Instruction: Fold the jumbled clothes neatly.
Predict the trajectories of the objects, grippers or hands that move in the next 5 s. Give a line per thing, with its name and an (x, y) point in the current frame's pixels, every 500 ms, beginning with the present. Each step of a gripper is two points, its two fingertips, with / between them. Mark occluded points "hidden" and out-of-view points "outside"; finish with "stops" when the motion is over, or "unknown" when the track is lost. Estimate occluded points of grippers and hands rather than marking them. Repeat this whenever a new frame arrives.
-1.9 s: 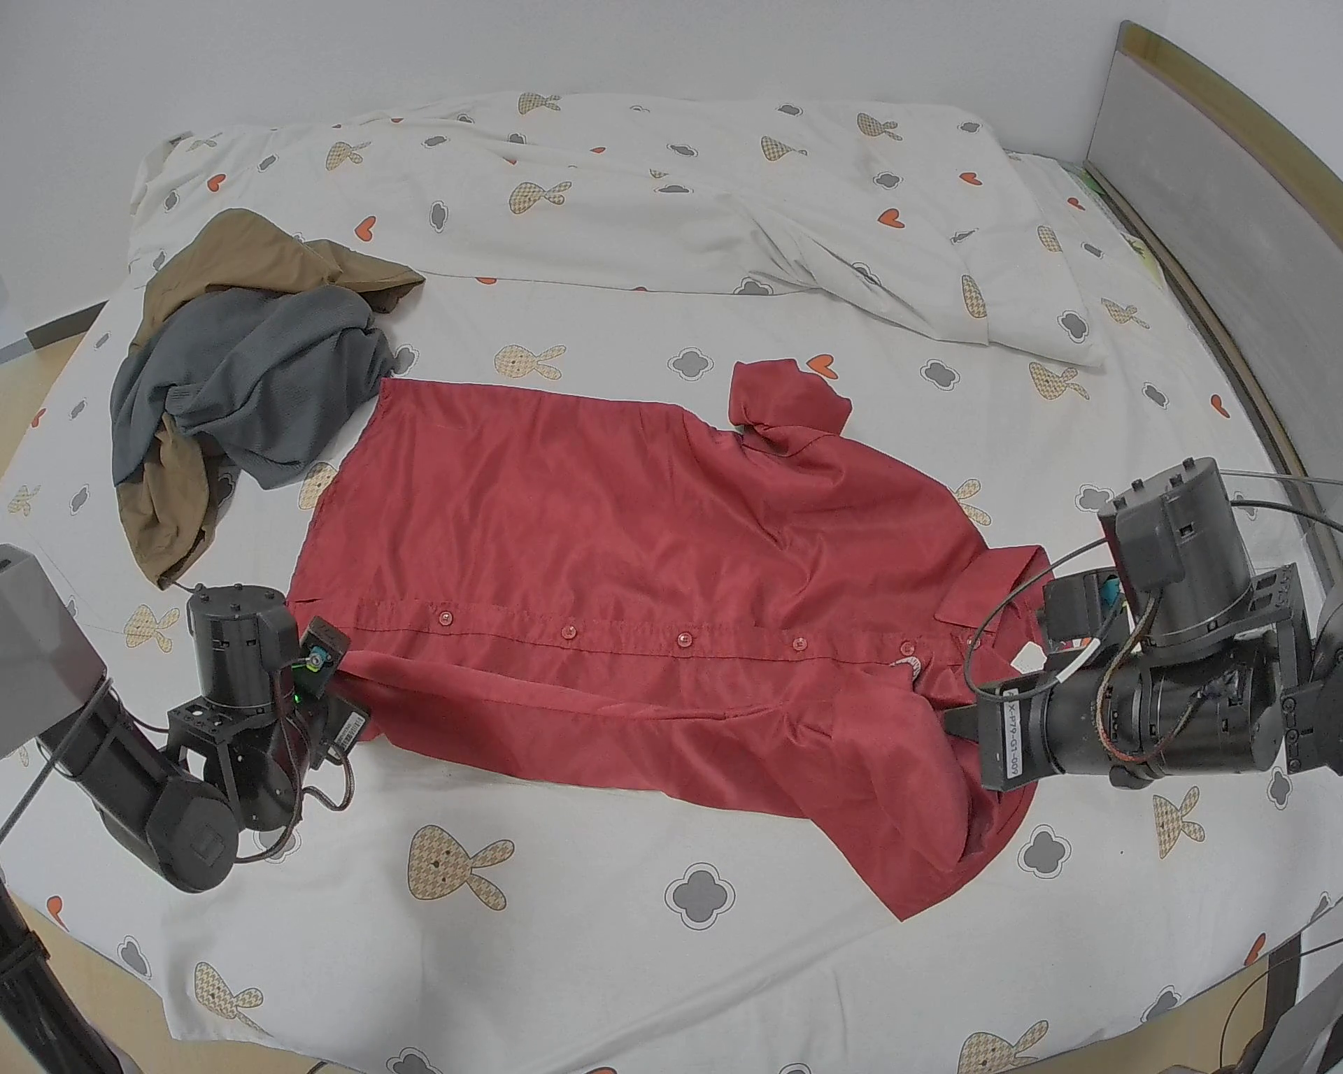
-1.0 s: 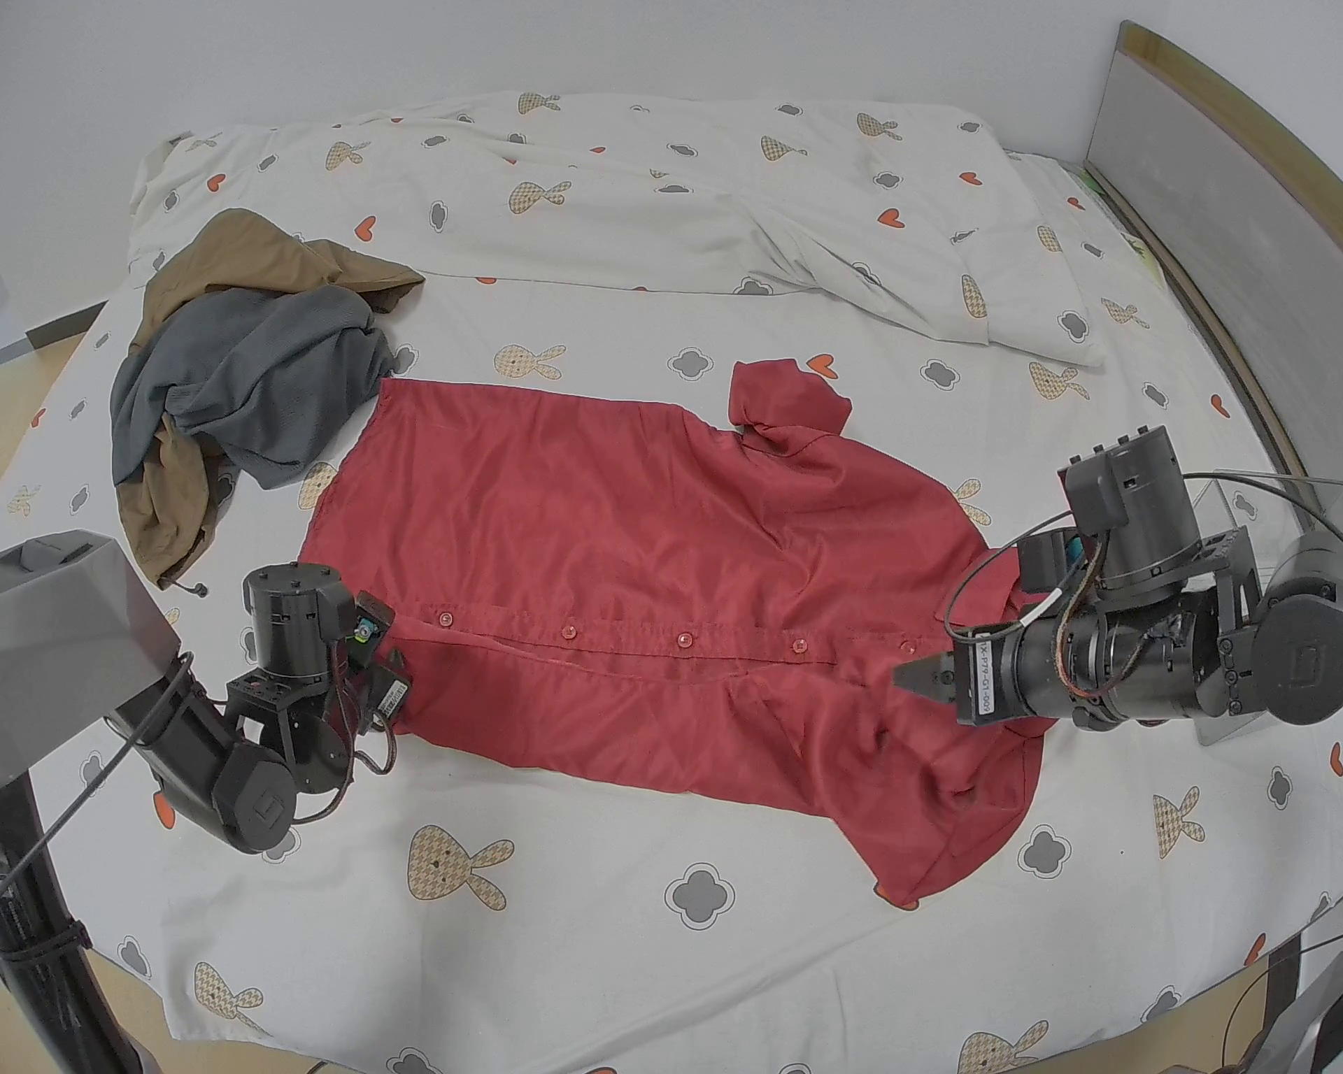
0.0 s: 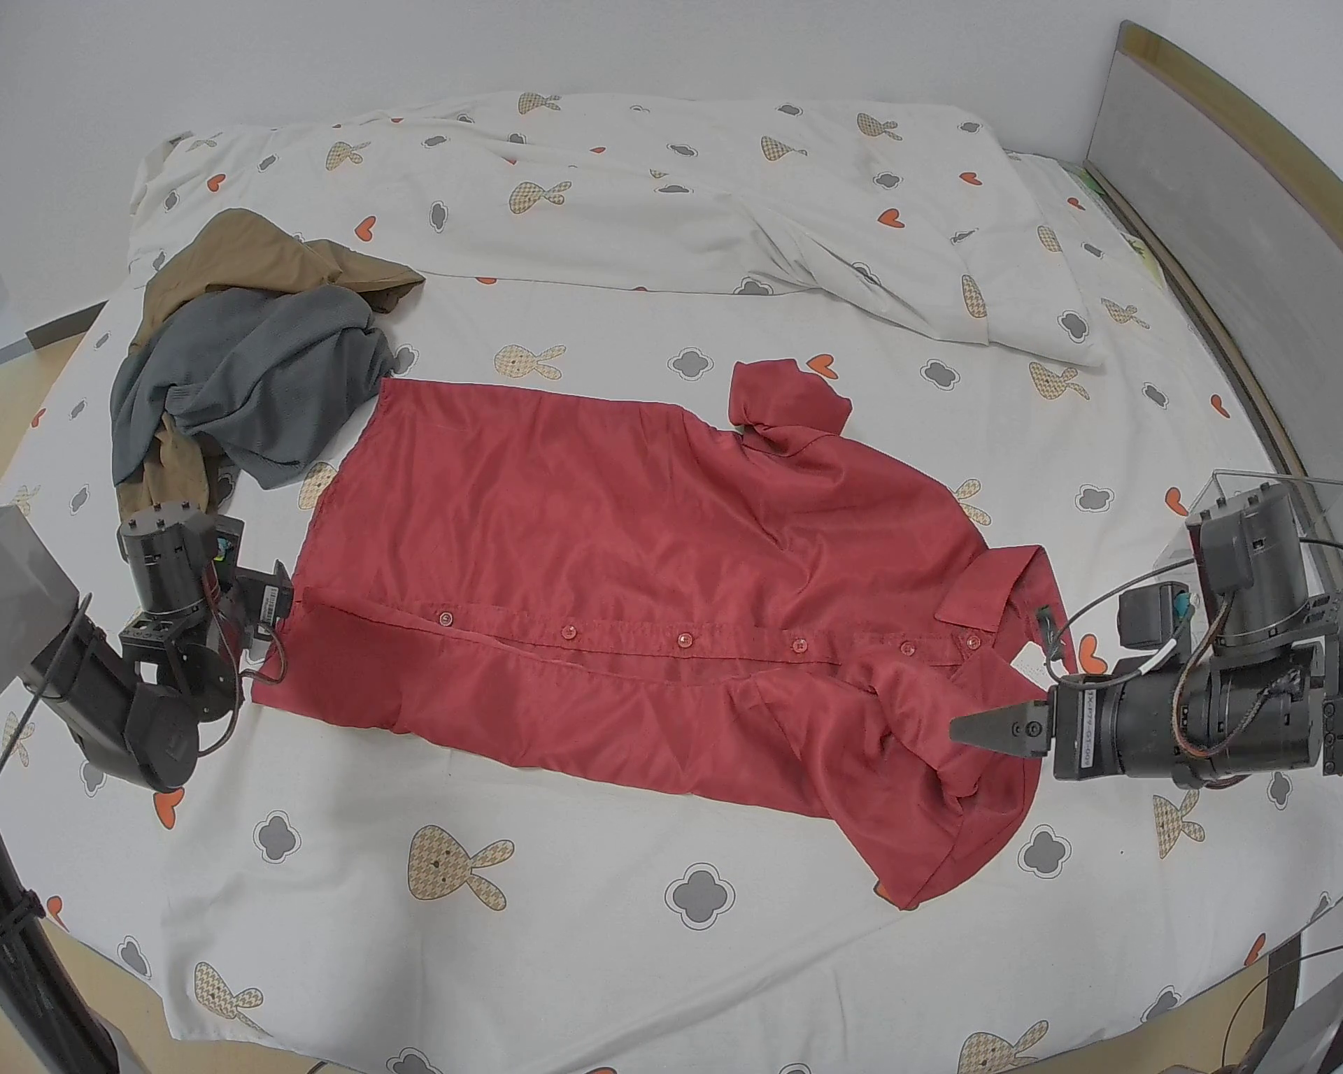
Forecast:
robot's left gripper: (186, 541)/(280, 563) (181, 601)/(279, 607) (253, 606)/(338, 569) (256, 593)/(342, 559) (263, 591)/(348, 559) (266, 596)/(351, 564) (268, 598)/(353, 567) (270, 604)/(356, 574) (275, 602)/(360, 574) (276, 609)/(362, 587) (277, 613)/(362, 592)
robot's right gripper: (955, 726)/(1049, 724) (964, 719)/(1035, 745) (928, 722)/(992, 762) (946, 733)/(952, 737) (952, 660)/(957, 664) (948, 630)/(954, 630) (939, 599)/(946, 597) (918, 611)/(934, 604) (902, 581)/(986, 573) (939, 738)/(997, 739) (916, 765)/(972, 773)

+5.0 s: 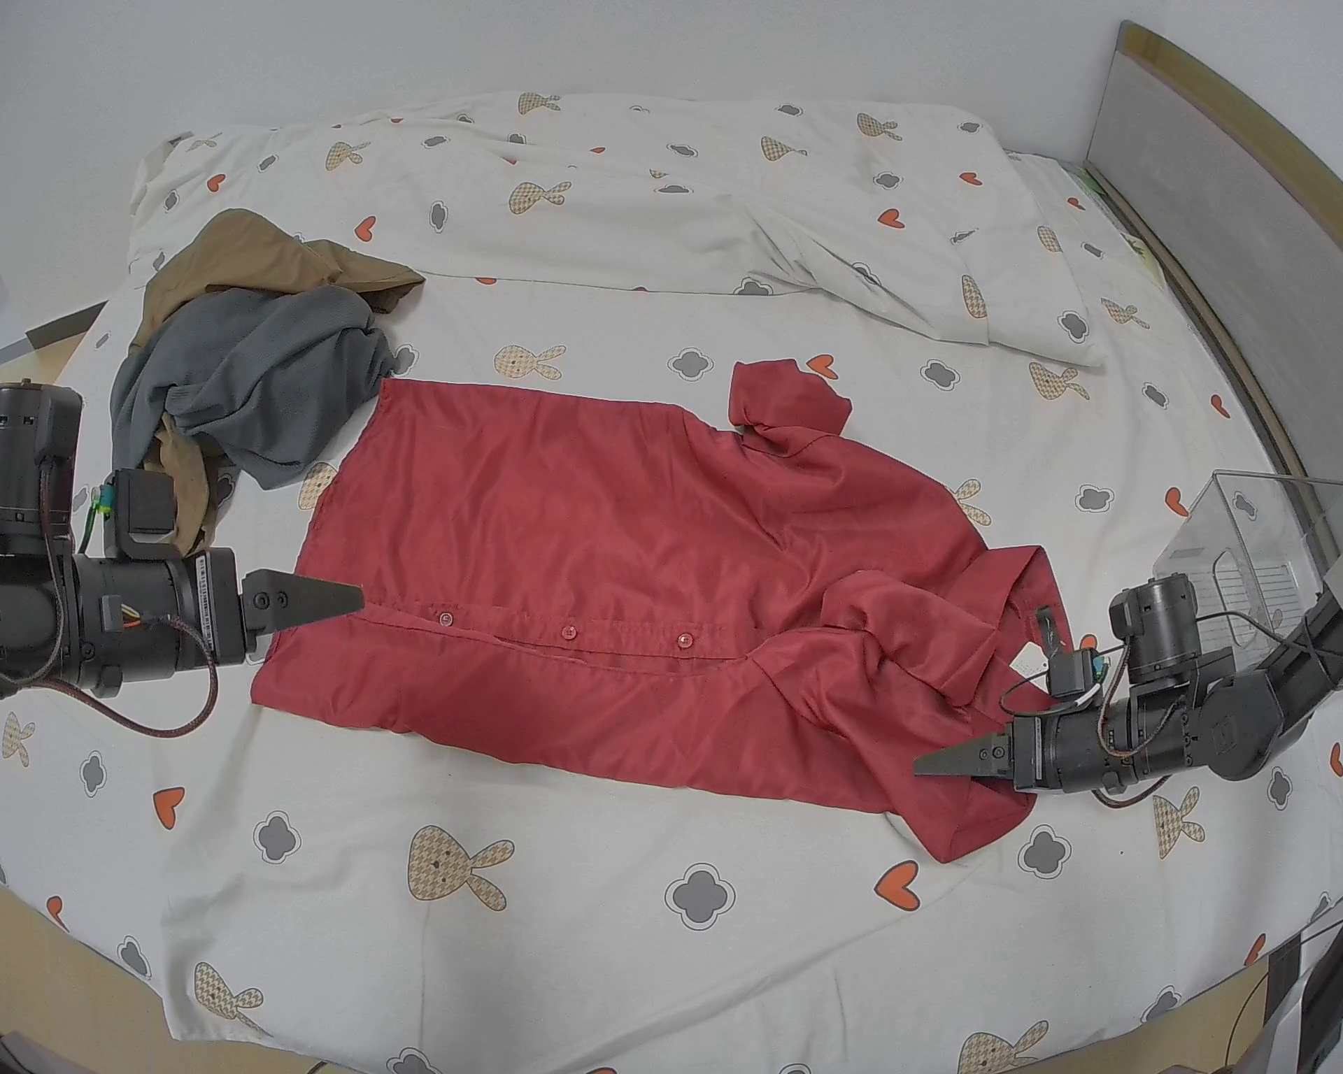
robot's right gripper: (916, 765)/(972, 773) (914, 728)/(941, 738) (937, 706)/(940, 707) (957, 602)/(960, 604) (957, 588)/(982, 595) (974, 548)/(1036, 567) (938, 534)/(1009, 549) (901, 554)/(975, 566) (928, 555)/(934, 556) (950, 549)/(957, 547) (952, 492)/(959, 490)

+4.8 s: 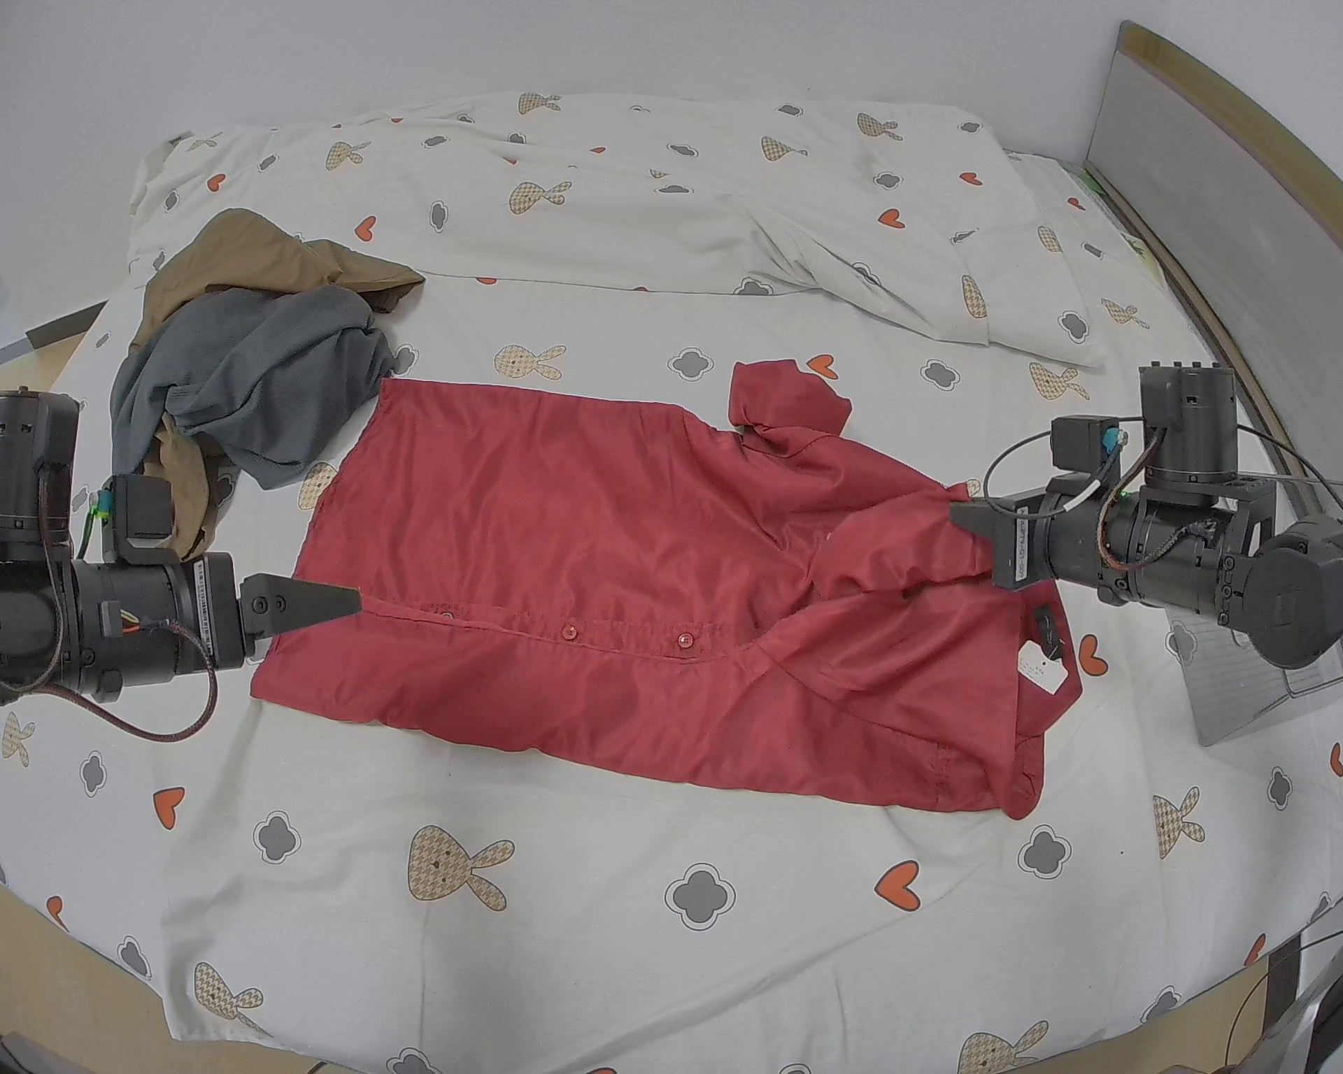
robot's right gripper: (955, 507)/(962, 505) (941, 478)/(948, 475) (909, 590)/(917, 584) (917, 715)/(925, 708) (826, 748)/(933, 696) (935, 534)/(1012, 563) (885, 569)/(964, 587) (871, 654)/(951, 636) (853, 706)/(930, 667) (840, 714)/(911, 675) (899, 665)/(905, 662)

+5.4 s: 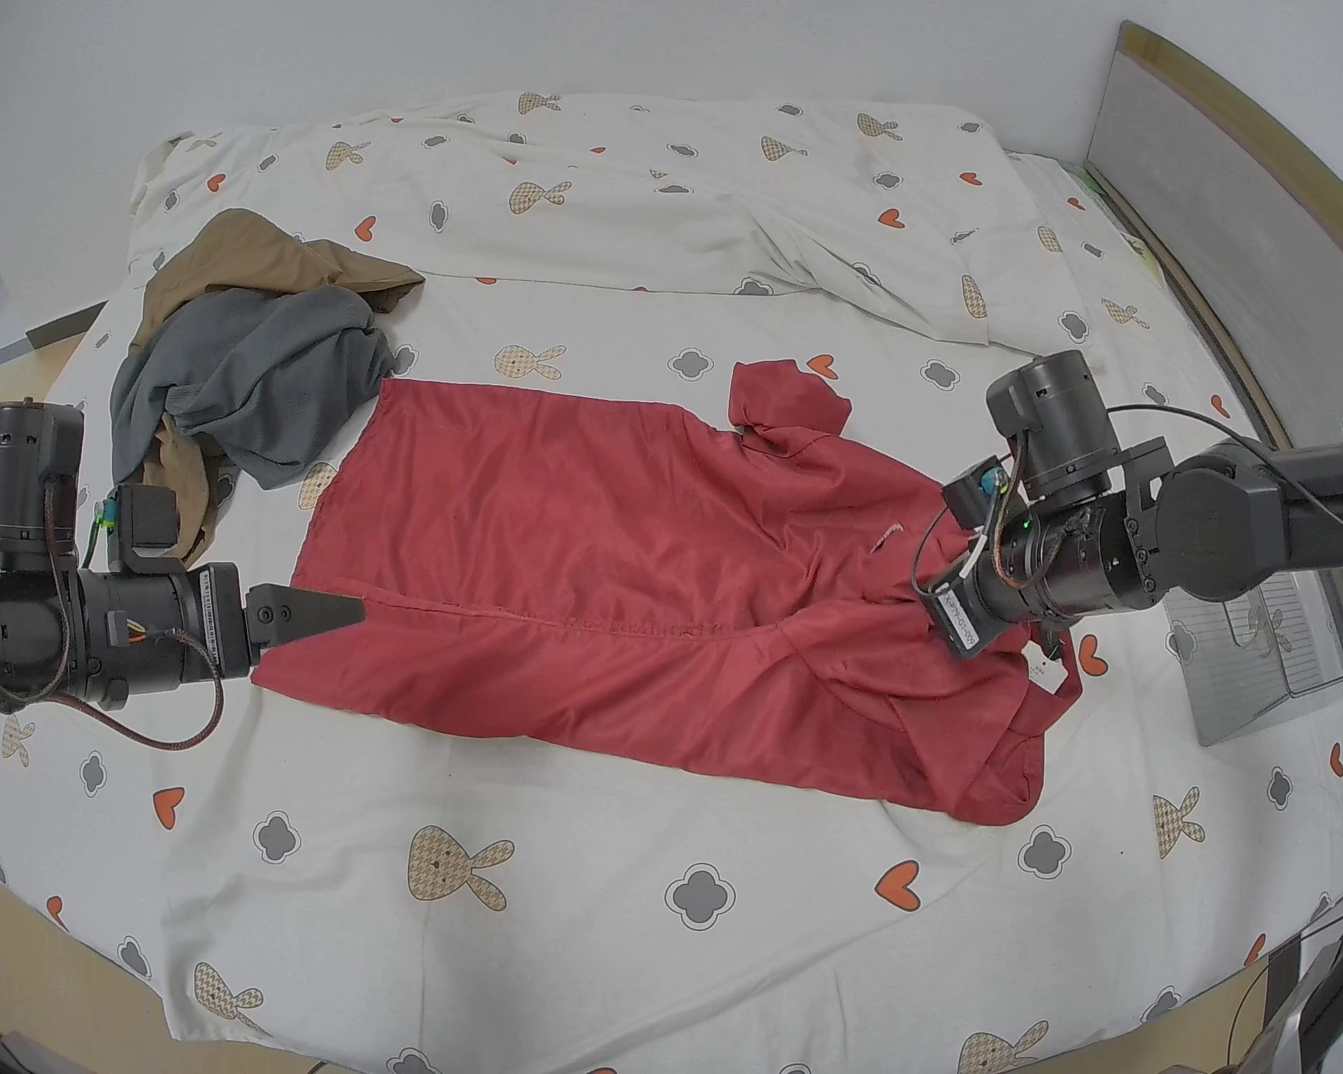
robot's right gripper: (938, 584)/(945, 578) (892, 577)/(899, 570) (888, 599)/(895, 592) (773, 785)/(889, 659) (857, 654)/(957, 601) (914, 625)/(980, 643) (893, 628)/(948, 660) (914, 629)/(918, 633) (921, 533)/(925, 535) (905, 582)/(910, 578) (888, 694)/(894, 687)

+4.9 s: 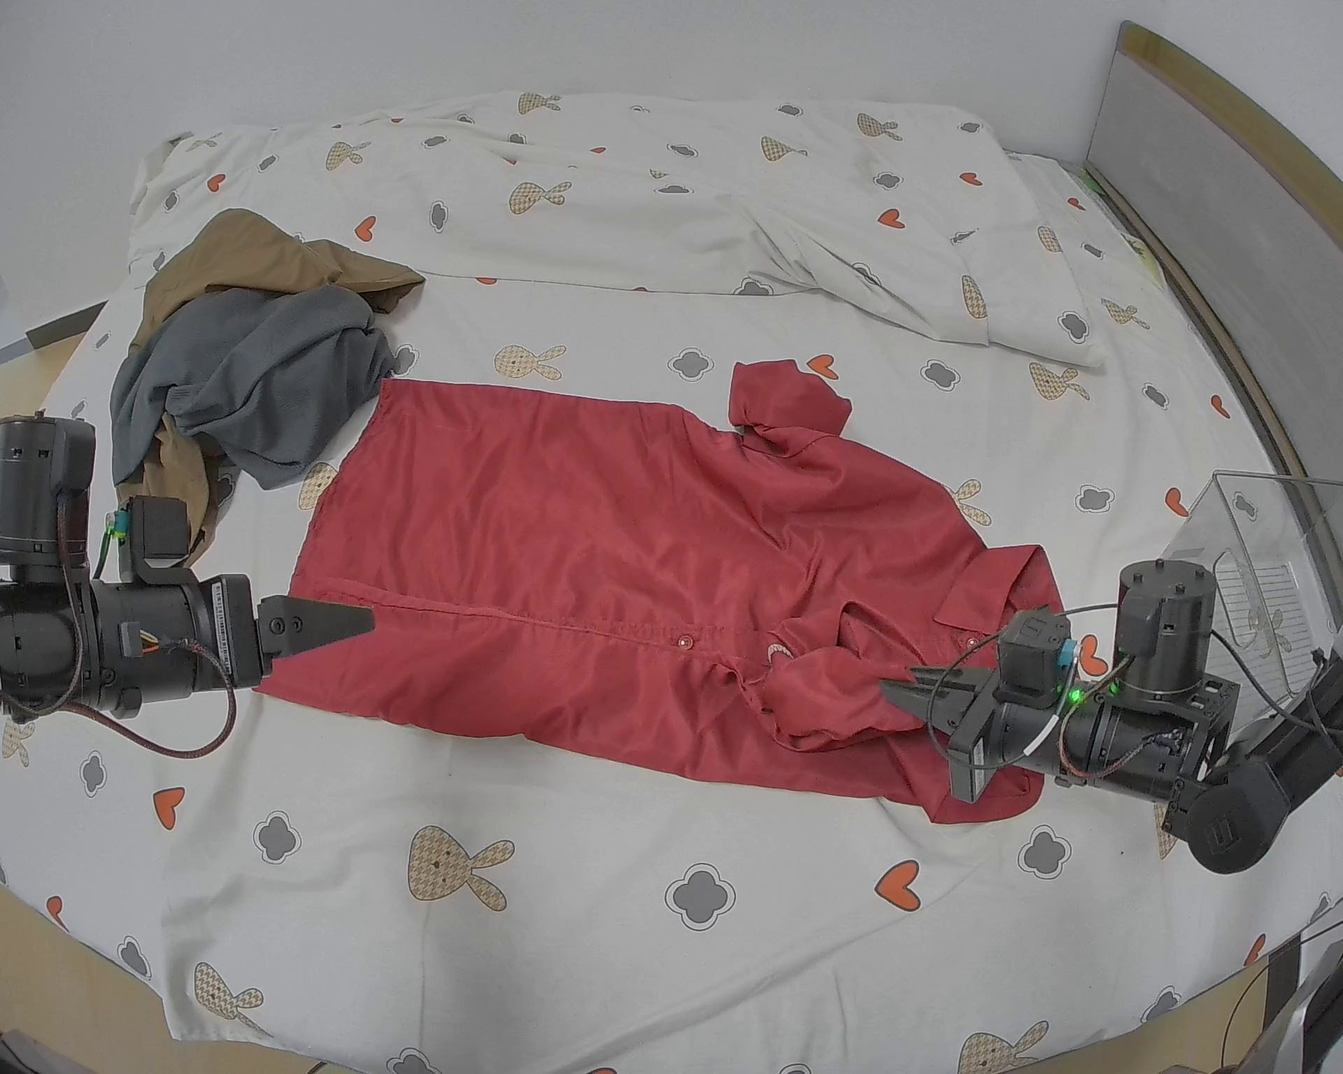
robot's right gripper: (886, 682)/(892, 674) (878, 736)/(895, 715) (835, 768)/(914, 691) (910, 608)/(978, 639) (977, 659)/(1026, 747) (960, 729)/(1018, 806) (945, 776)/(1008, 848) (949, 711)/(1005, 788) (990, 628)/(1036, 716) (978, 659)/(1027, 745) (946, 608)/(993, 703)

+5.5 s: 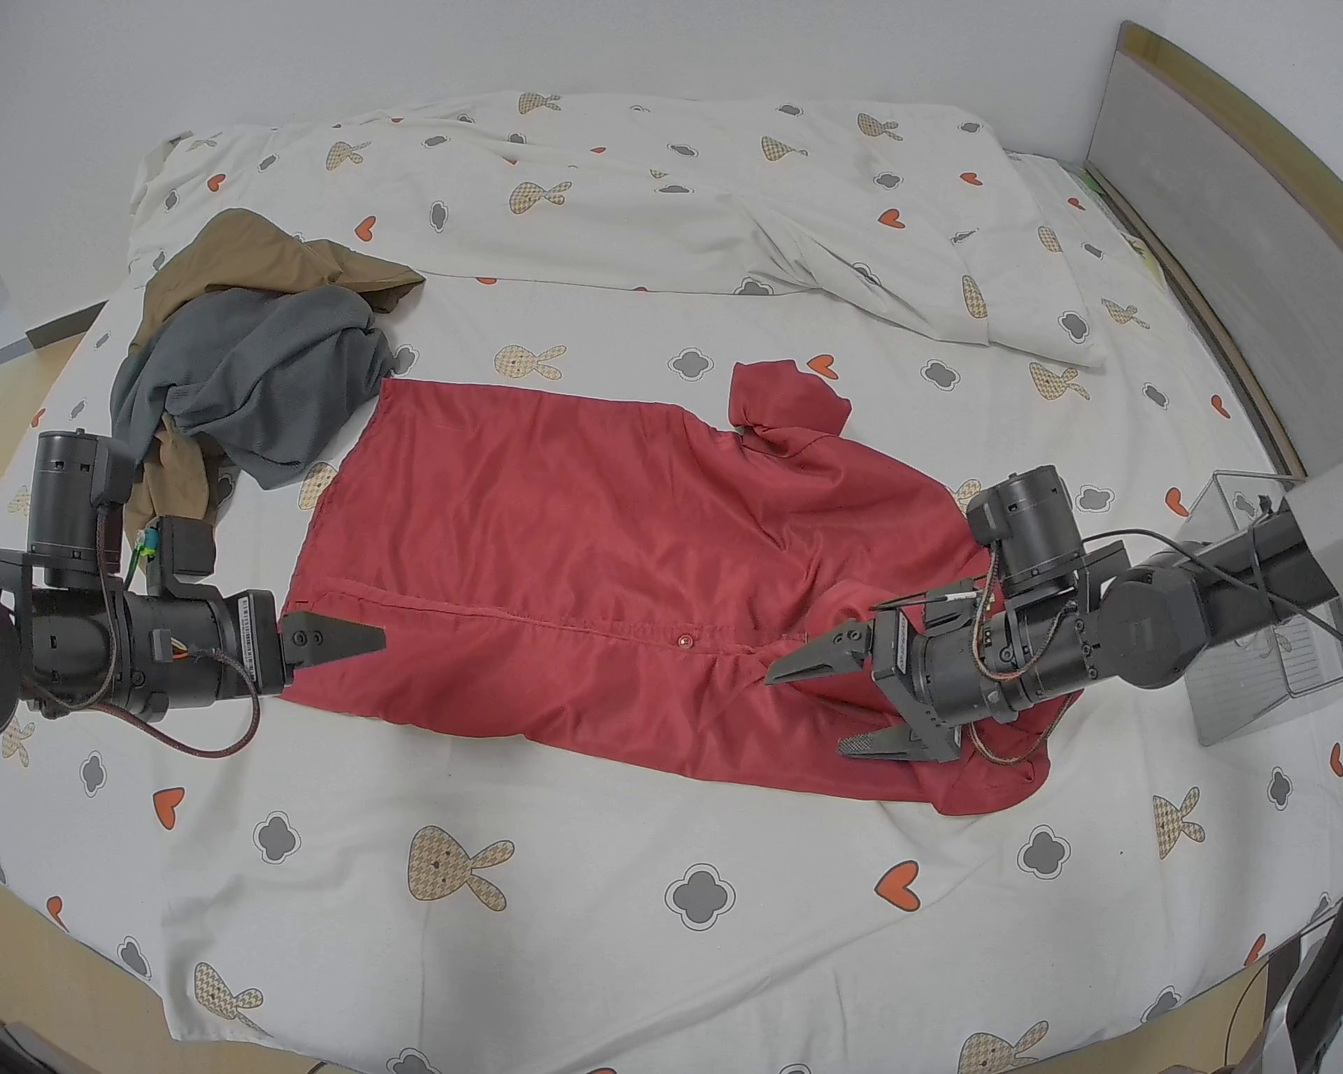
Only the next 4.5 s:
robot's right gripper: (770, 676)/(842, 747) (821, 602)/(884, 679) (844, 579)/(893, 655) (847, 621)/(851, 627) (860, 593)/(865, 597) (817, 581)/(858, 594) (830, 656)/(919, 628) (937, 713)/(1025, 649) (935, 698)/(1026, 640) (951, 662)/(1040, 612)

